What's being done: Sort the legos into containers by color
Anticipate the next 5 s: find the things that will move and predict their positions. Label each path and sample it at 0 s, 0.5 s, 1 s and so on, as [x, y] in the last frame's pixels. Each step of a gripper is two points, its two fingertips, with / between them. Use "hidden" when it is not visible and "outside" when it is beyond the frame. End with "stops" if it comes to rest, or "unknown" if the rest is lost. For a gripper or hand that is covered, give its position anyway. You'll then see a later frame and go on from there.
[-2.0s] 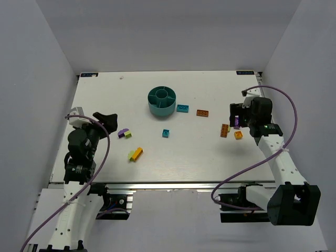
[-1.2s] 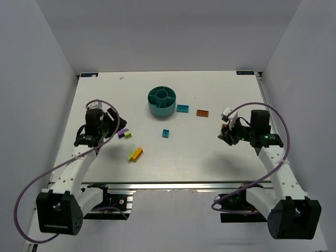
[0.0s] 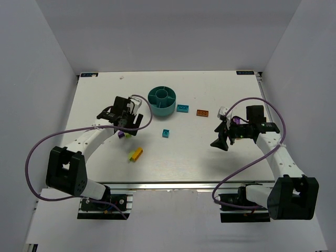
purple curved brick: [123, 133] [123, 133] [123, 133] [123, 135] hidden [164, 116] [168, 110] [169, 110] [168, 109] [172, 115] [177, 125]
small lime green brick: [128, 134] hidden hidden hidden hidden [162, 110] [165, 103] [166, 104] [165, 103] [168, 110] [172, 122]
robot's left gripper: [121, 125]/[135, 131] [122, 127]/[134, 136] [122, 128]/[133, 137] [123, 130]/[129, 135] [145, 113]/[152, 114] [163, 108]/[164, 106] [166, 107]/[167, 103] [166, 108]/[168, 104] [166, 106]/[168, 102] [165, 108]/[168, 102] [159, 107]/[167, 101]
robot's right gripper: [210, 144]/[214, 131] [210, 144]/[214, 131] [210, 144]/[214, 131] [210, 144]/[214, 131] [196, 135]/[201, 130] [173, 127]/[182, 115] [165, 114]/[179, 103] [165, 116]/[176, 107] [166, 114]/[171, 109] [166, 115]/[171, 110] [170, 123]/[173, 117]

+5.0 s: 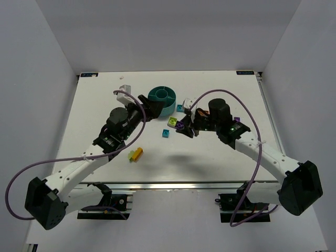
purple curved brick: [177, 125] [179, 138] [180, 145] [179, 145] [179, 145] [179, 147] [180, 140] [183, 121] [185, 98] [183, 91] hidden
small lime green brick: [172, 122] [175, 135] [176, 142] [175, 142] [174, 139] [175, 134] [174, 127] hidden hidden hidden hidden
robot's left gripper: [154, 104]/[164, 102] [162, 120]/[170, 129] [170, 134]/[175, 145] [175, 136]/[178, 146] [177, 139]/[179, 144] [176, 138]/[178, 142] [170, 117]/[173, 121] [151, 112]/[156, 113] [141, 117]/[146, 116] [135, 121]/[141, 121] [134, 124]/[140, 123]
robot's right gripper: [175, 130]/[177, 124] [181, 146]/[179, 141] [184, 153]/[181, 148] [182, 150]/[179, 146] [181, 150]/[178, 145] [180, 150]/[178, 146] [182, 154]/[181, 149] [186, 126]/[187, 119] [190, 100]/[191, 93] [188, 95]/[189, 88] [183, 95]/[184, 88]

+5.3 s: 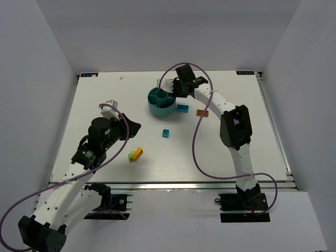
purple curved brick: hidden [186, 99] [187, 99] [187, 99] [187, 99] [187, 99] [184, 94] [176, 83] [171, 86] [169, 95] [169, 97]
robot's left gripper: [135, 125]/[140, 124] [135, 125]/[140, 124] [136, 124]/[141, 124] [137, 124]/[142, 123] [138, 124]/[143, 123] [139, 124]/[144, 123] [139, 124]/[144, 123] [139, 123]/[144, 122] [139, 123]/[144, 122] [139, 121]/[144, 120] [149, 113]/[153, 111]
robot's right gripper: [179, 94]/[179, 88] [176, 97]/[176, 84] [176, 96]/[177, 85] [189, 92]/[200, 85] [182, 92]/[191, 94] [186, 96]/[192, 98] [185, 95]/[187, 95] [177, 77]/[179, 76] [169, 85]/[171, 85] [167, 87]/[173, 86] [183, 82]/[183, 82]

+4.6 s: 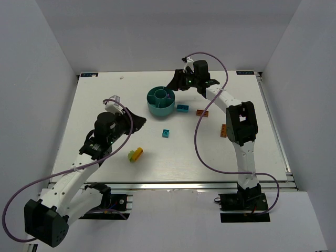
purple brick with orange pattern: hidden [237, 123] [237, 123] [237, 123] [237, 123] [237, 123] [237, 123] [237, 123] [237, 122] [237, 121] [219, 107]
robot's left gripper: [140, 120]/[145, 119] [150, 108]/[155, 106] [149, 101]/[154, 99] [149, 100]/[153, 97] [149, 98]/[154, 95] [149, 96]/[155, 93] [143, 93]/[145, 92] [123, 132]/[134, 125] [120, 138]/[131, 130] stops
robot's right gripper: [167, 87]/[173, 86] [189, 84]/[189, 83] [202, 99]/[203, 98] [203, 99]/[204, 98] [204, 100]/[205, 98] [203, 102]/[205, 100] [204, 107]/[211, 99] [223, 108]/[235, 104] [232, 118]/[243, 118] [235, 121]/[240, 122] [216, 97]/[220, 96]

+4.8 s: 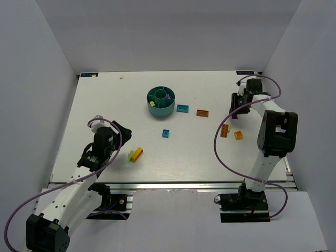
purple brick with orange pattern: [234, 113] [198, 98] [169, 86] [169, 85] [168, 88] stops
orange-brown flat brick: [224, 131] [224, 131] [224, 131] [224, 131] [224, 131] [224, 131] [224, 131] [224, 131] [224, 131] [223, 129] [220, 123]
robot's left gripper: [119, 139]/[130, 130] [119, 138]/[130, 129] [120, 138]/[129, 129] [120, 140]/[129, 131] [120, 140]/[129, 131] [120, 140]/[129, 131] [128, 133]/[136, 128] [142, 130]/[148, 126] [142, 127]/[148, 124] stops
robot's right gripper: [230, 113]/[235, 113] [190, 87]/[193, 85] [166, 85]/[168, 84] [166, 84]/[168, 83] [166, 87]/[169, 85] [166, 87]/[170, 85] [181, 87]/[189, 79] [222, 117]/[230, 112] [237, 133]/[244, 122] [229, 135]/[232, 124] [224, 125]/[225, 120]

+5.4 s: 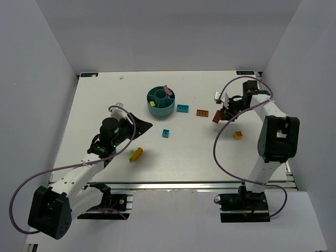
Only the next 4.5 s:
orange-brown flat brick: [217, 117] [193, 117] [188, 118] [187, 119] [187, 120] [188, 115] [188, 110] [184, 111] [181, 113] [179, 112]
robot's left gripper: [147, 127]/[152, 124] [174, 125]/[182, 127] [181, 123]/[191, 128] [178, 119]/[188, 126] [177, 115]/[187, 122] [164, 120]/[172, 115] [175, 112]/[178, 107] [175, 113]/[179, 109] [179, 114]/[180, 113] [177, 112]/[177, 111]
robot's right gripper: [221, 119]/[221, 113] [195, 122]/[197, 118] [189, 122]/[191, 121] [188, 125]/[190, 124] [188, 126]/[190, 125] [191, 118]/[194, 115] [189, 115]/[191, 110] [184, 116]/[186, 112] [181, 118]/[183, 115] [180, 117]/[182, 114]

